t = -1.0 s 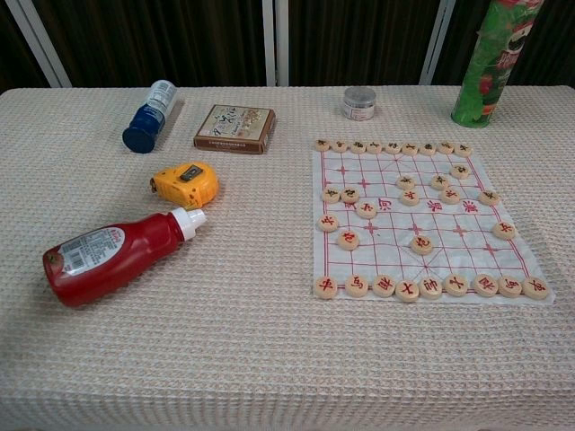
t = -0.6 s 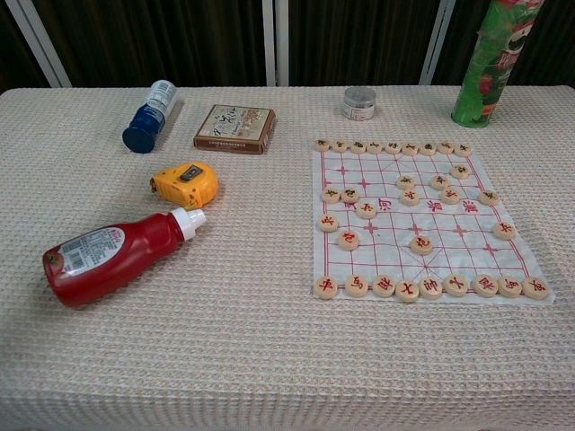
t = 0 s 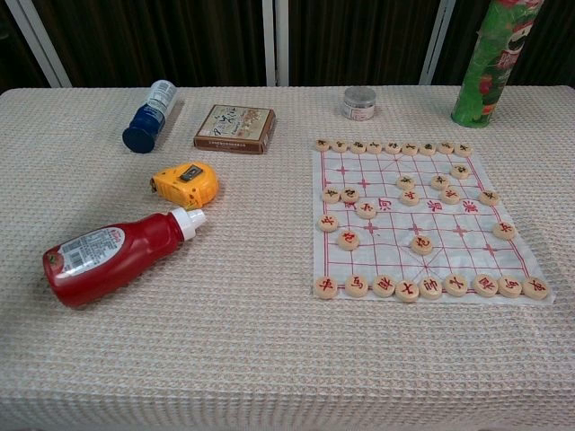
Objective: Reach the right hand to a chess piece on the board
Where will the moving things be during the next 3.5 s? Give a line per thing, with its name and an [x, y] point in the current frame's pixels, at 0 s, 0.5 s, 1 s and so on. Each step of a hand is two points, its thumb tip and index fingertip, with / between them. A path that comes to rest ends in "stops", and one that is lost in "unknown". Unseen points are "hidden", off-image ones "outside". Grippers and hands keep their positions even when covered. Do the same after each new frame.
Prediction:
round wooden chess piece with red character: [505, 231] [505, 231] [505, 231] [506, 230] [509, 227] [506, 210] [500, 210] [497, 212]
right robot hand: outside outside [548, 242]/[522, 202] [513, 242]/[493, 214] [505, 239]/[497, 221] [501, 221]/[494, 205] [494, 222]/[487, 206] [497, 216]/[480, 188]

